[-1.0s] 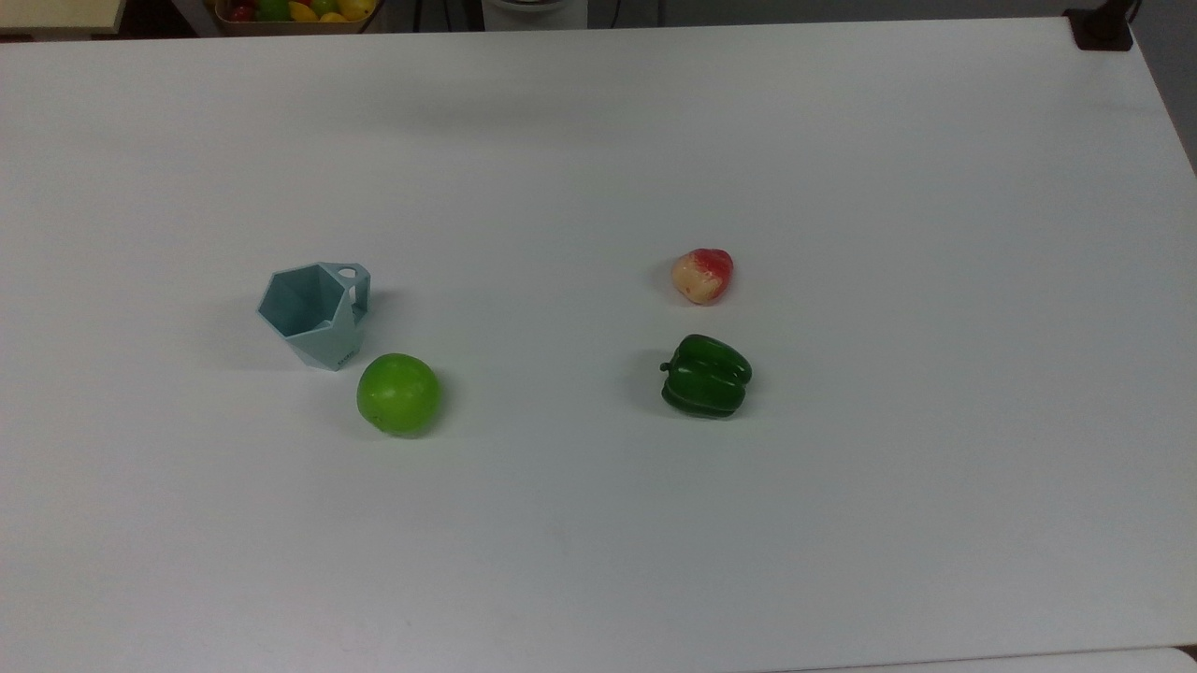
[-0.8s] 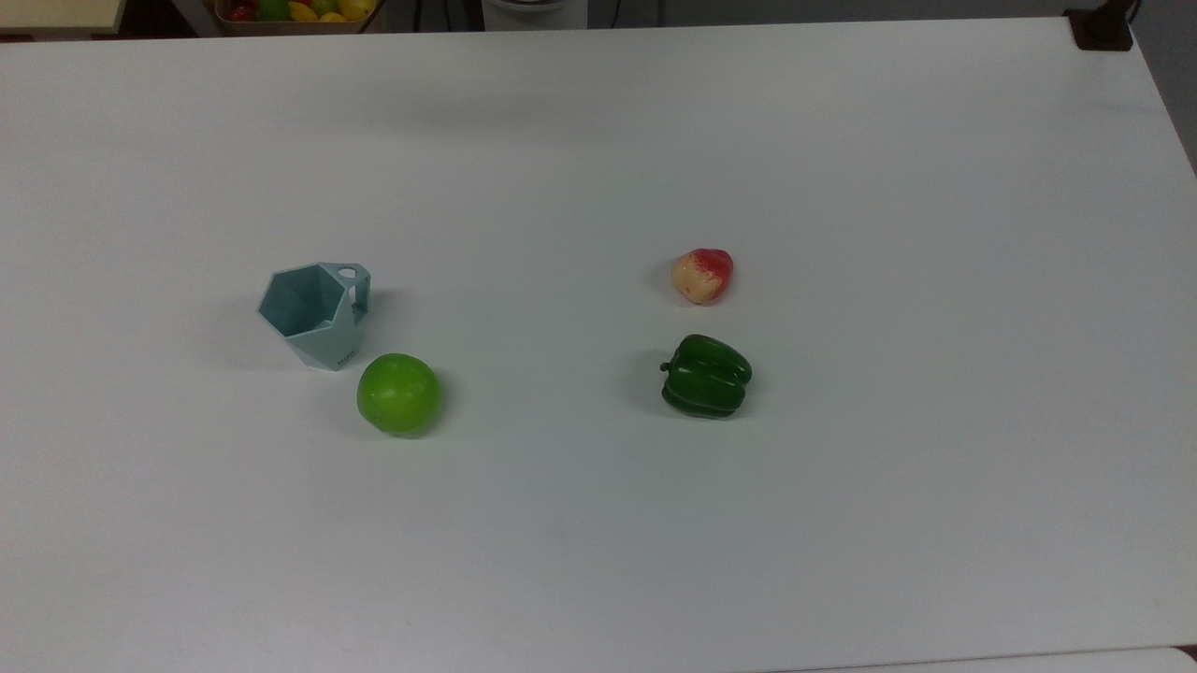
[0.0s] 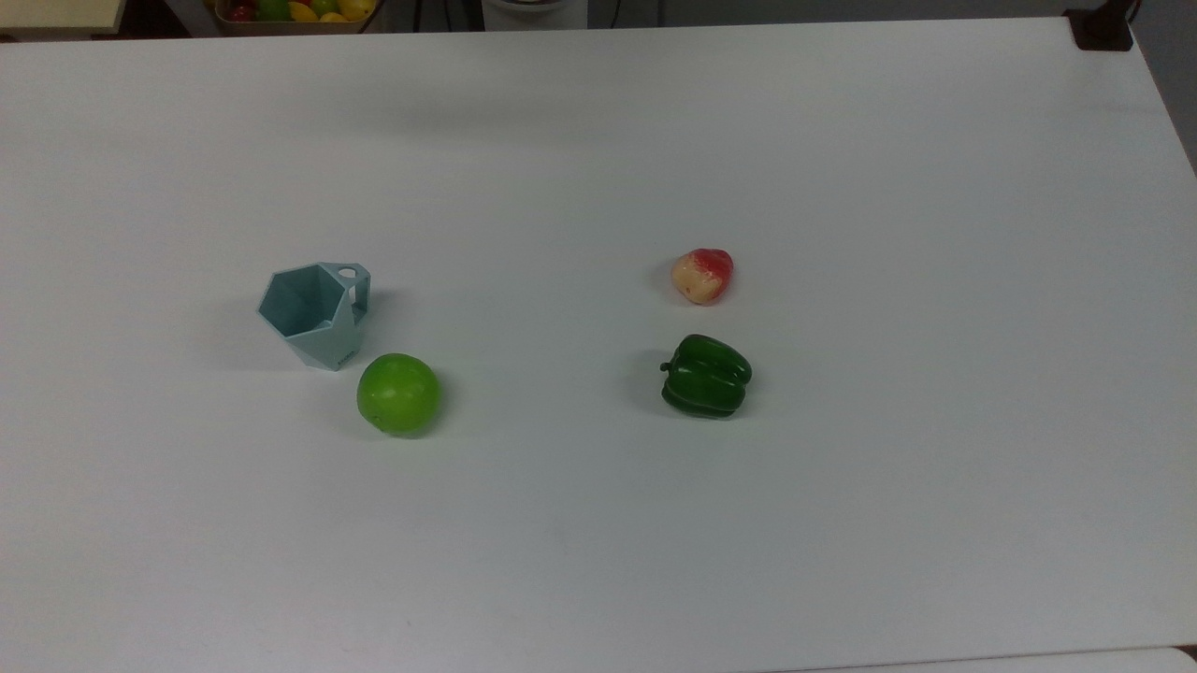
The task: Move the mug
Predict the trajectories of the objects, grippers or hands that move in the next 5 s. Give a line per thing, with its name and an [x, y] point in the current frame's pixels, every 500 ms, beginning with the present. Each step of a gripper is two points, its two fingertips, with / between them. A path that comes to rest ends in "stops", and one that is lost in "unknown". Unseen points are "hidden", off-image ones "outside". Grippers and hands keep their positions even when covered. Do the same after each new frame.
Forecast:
light blue hexagonal mug: [314, 314] [314, 314] [314, 314] [314, 314] [314, 314] [314, 314] [314, 314] [314, 315] [306, 323] [296, 320] [298, 271]
gripper: outside [247, 73]/[327, 103] [257, 147]/[323, 189] [283, 202]/[341, 247] [327, 244]/[386, 286] [336, 253]/[389, 291] [344, 270]/[383, 300] [351, 277]/[377, 296] [354, 281]/[370, 293] [343, 278]/[358, 290] [330, 232]/[348, 243]

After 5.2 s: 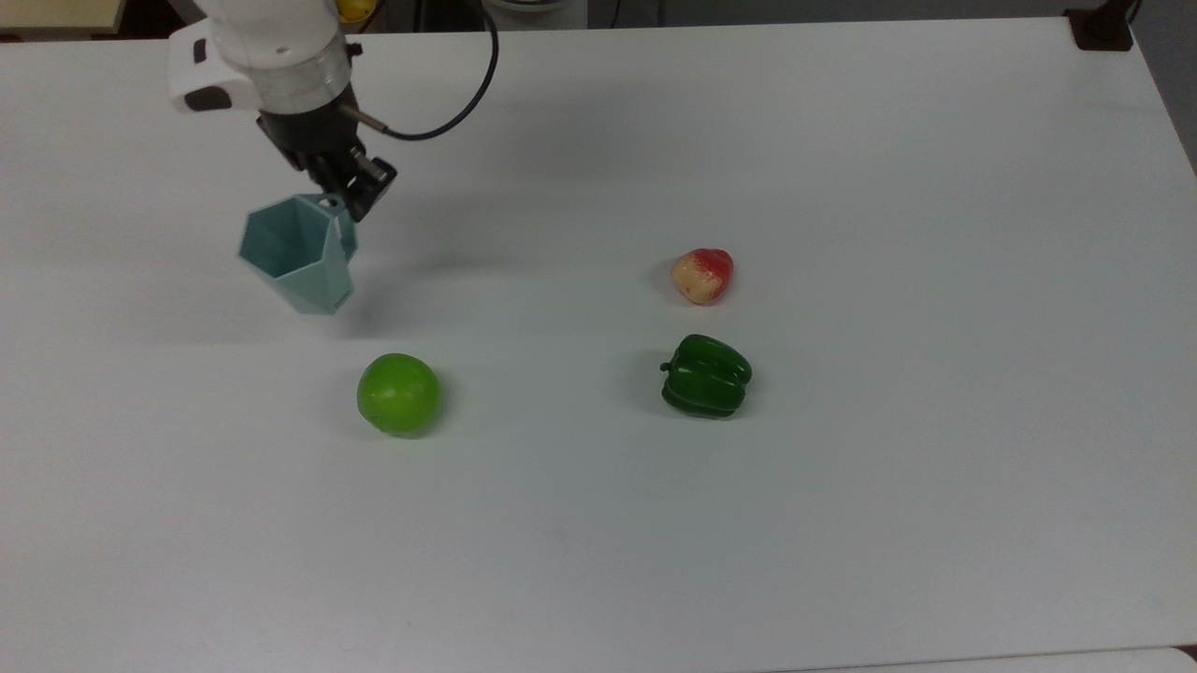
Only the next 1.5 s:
light blue hexagonal mug: [299, 252] [431, 206] [513, 203] [533, 214]
gripper: [344, 204]/[362, 214] [475, 141]/[496, 148] [548, 154]/[568, 160] [547, 165]/[571, 173]

